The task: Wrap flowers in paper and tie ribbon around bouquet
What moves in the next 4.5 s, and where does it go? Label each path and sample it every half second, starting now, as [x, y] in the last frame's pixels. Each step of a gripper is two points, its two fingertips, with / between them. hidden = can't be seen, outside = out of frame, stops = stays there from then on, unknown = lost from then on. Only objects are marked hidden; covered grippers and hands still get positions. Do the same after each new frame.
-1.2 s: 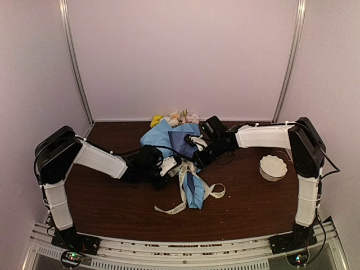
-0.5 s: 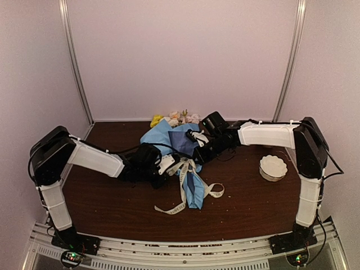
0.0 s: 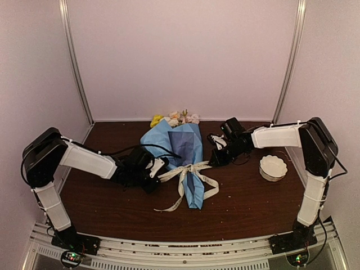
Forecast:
robot's left gripper: [158, 183]/[158, 183] [152, 184]/[152, 184] [150, 185]/[150, 185] [145, 185]/[145, 185] [142, 183]/[148, 186] [136, 149]/[149, 163] [87, 139]/[108, 140] [63, 153]/[84, 149] [59, 161]/[80, 158] [63, 156]/[84, 153]
robot's right gripper: [211, 164]/[211, 164] [220, 171]/[220, 171] [225, 171]/[225, 171] [224, 171]/[224, 171] [225, 171]/[229, 171] [234, 123]/[250, 125] [262, 112]/[282, 116] [263, 133]/[283, 136] [265, 129]/[285, 133] [267, 127]/[286, 131]

